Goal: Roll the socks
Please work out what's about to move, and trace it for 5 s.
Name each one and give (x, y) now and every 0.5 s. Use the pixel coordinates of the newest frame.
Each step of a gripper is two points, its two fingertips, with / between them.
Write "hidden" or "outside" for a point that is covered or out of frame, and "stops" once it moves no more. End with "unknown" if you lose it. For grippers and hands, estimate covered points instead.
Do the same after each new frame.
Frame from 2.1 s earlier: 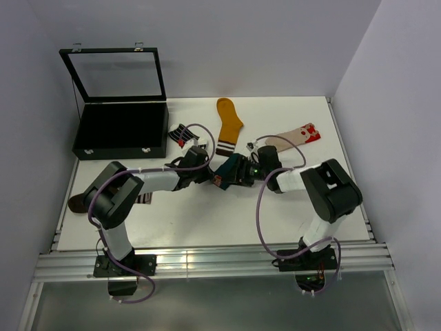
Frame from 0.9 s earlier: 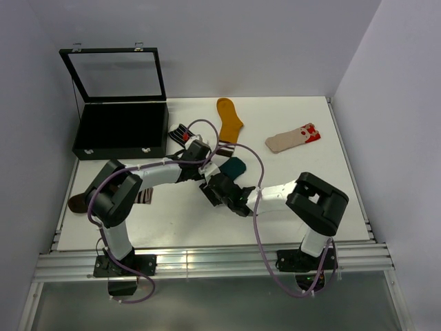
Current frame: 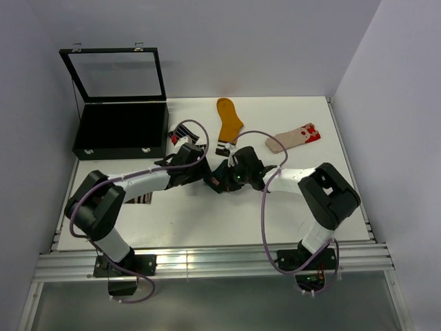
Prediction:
robot's left gripper: (194, 178)/(211, 171) (195, 184)/(210, 176) (196, 188)/(207, 180) (206, 181)/(209, 179) (206, 178)/(210, 177) (210, 174)/(213, 173) (211, 174)/(215, 173) (212, 174)/(215, 173) (212, 174)/(216, 174) (212, 172)/(216, 171) (202, 176)/(218, 171)
robot's right gripper: (218, 188)/(218, 188) (215, 193)/(215, 193) (214, 192)/(214, 192) (215, 189)/(220, 189) (228, 169)/(247, 165) (233, 178)/(251, 175) (216, 186)/(235, 177) (210, 187)/(226, 177) (213, 184)/(220, 179) (218, 178)/(220, 177) (219, 175)/(220, 175)

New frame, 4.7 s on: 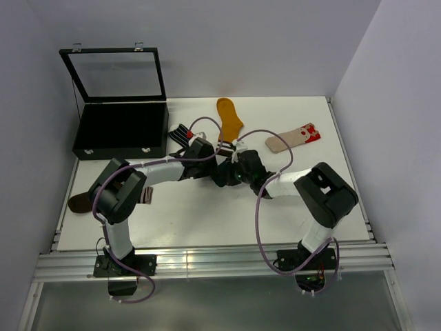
robot's left gripper: (207, 174)/(219, 171) (201, 178)/(217, 173) (202, 175)/(215, 168) (208, 171)/(216, 166) (213, 167)/(215, 166) (210, 169)/(213, 167) (210, 169)/(213, 168) (210, 169)/(213, 168) (201, 173)/(217, 167) (196, 178)/(212, 170) (198, 179)/(211, 170)
robot's right gripper: (220, 176)/(221, 176) (220, 174)/(221, 174) (220, 174)/(221, 174) (220, 173)/(221, 174) (223, 172)/(232, 171) (211, 183)/(224, 174) (211, 182)/(223, 174) (216, 178)/(217, 177) (219, 177)/(220, 177) (217, 183)/(218, 182) (215, 182)/(216, 183)

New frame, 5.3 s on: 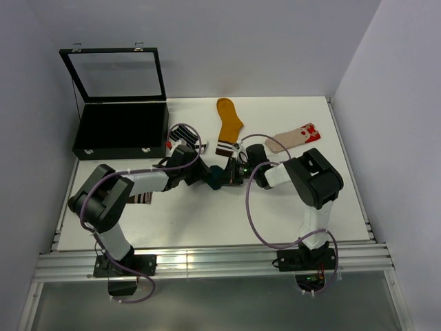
robot's left gripper: (201, 177)/(211, 171) (203, 175)/(212, 169) (207, 173)/(210, 171) (207, 175)/(211, 173) (207, 175)/(211, 173) (207, 175)/(211, 173) (202, 177)/(216, 170) (202, 179)/(215, 171) (210, 176)/(214, 173) stops
robot's right gripper: (215, 183)/(216, 183) (213, 183)/(214, 183) (212, 183)/(217, 183) (211, 185)/(224, 178) (207, 184)/(219, 175) (209, 185)/(216, 180) (215, 181)/(216, 180) (215, 182)/(216, 182) (216, 182)/(217, 182) (214, 179)/(224, 176) (210, 185)/(221, 178)

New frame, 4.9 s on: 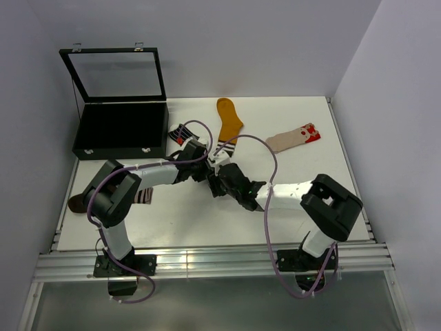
dark teal sock: (217, 179) (217, 179) (216, 179) (215, 180) (214, 181) (215, 180) (216, 179) (219, 178) (222, 176) (218, 175) (194, 164)
robot's left gripper: (211, 176)/(215, 173) (210, 175)/(214, 172) (203, 177)/(217, 169) (197, 181)/(211, 171) (199, 182)/(212, 172) (207, 179)/(217, 170) (210, 176)/(215, 173) (214, 175)/(219, 171) (217, 171)/(224, 169) (217, 170)/(223, 169) (192, 160)/(199, 159)
robot's right gripper: (210, 184)/(221, 177) (213, 182)/(220, 178) (217, 178)/(218, 178) (216, 179)/(217, 179) (214, 181)/(215, 182) (215, 181)/(215, 182) (216, 180)/(217, 181) (229, 171)/(239, 174) (251, 169)/(264, 171) (256, 172)/(270, 174) (259, 171)/(274, 172)

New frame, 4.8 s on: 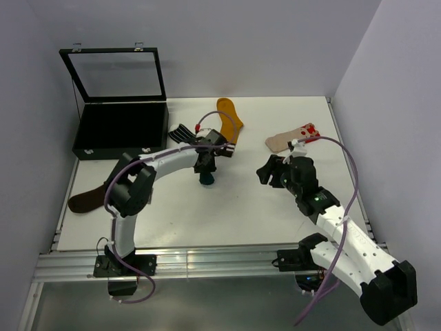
dark teal sock: (207, 177) (167, 138) (123, 128) (111, 130) (112, 137) (114, 142) stops
robot's left gripper: (202, 170)/(209, 169) (160, 132)/(166, 130) (113, 123)/(119, 119) (101, 128)/(106, 123) (104, 138)/(109, 133) (106, 143)/(111, 139) (107, 145)/(112, 141) (109, 148)/(114, 145) (111, 149)/(116, 146) (109, 149)/(118, 143) (106, 149)/(119, 140)
robot's right gripper: (258, 171)/(273, 172) (262, 169)/(278, 169) (263, 170)/(282, 170) (260, 172)/(279, 171) (258, 172)/(277, 171) (258, 171)/(277, 169) stops

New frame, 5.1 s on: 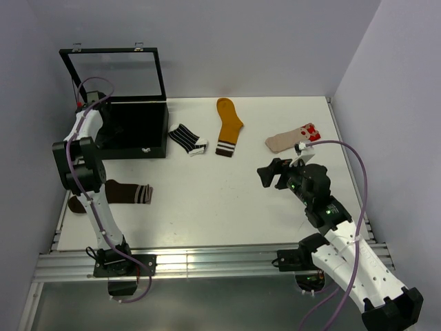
black sock with white stripes: (187, 139) (187, 139) (187, 139) (187, 139) (192, 148) (197, 161) (200, 172) stops
robot's left gripper: (106, 148)/(119, 139) (98, 134)/(114, 121) (152, 118)/(173, 115) (187, 132)/(204, 132) (193, 144)/(207, 143) (203, 169)/(218, 171) (199, 162)/(221, 165) (176, 161)/(199, 161) (154, 165)/(178, 161) (131, 170)/(155, 160) (135, 172)/(160, 165)
robot's right gripper: (259, 169)/(279, 167) (263, 167)/(282, 166) (269, 165)/(290, 165) (269, 167)/(289, 167) (269, 170)/(288, 171) (270, 171)/(290, 172) (275, 171)/(295, 175) (277, 170)/(297, 177) (259, 170)/(278, 171) (211, 161)/(228, 154) (198, 165)/(212, 157)

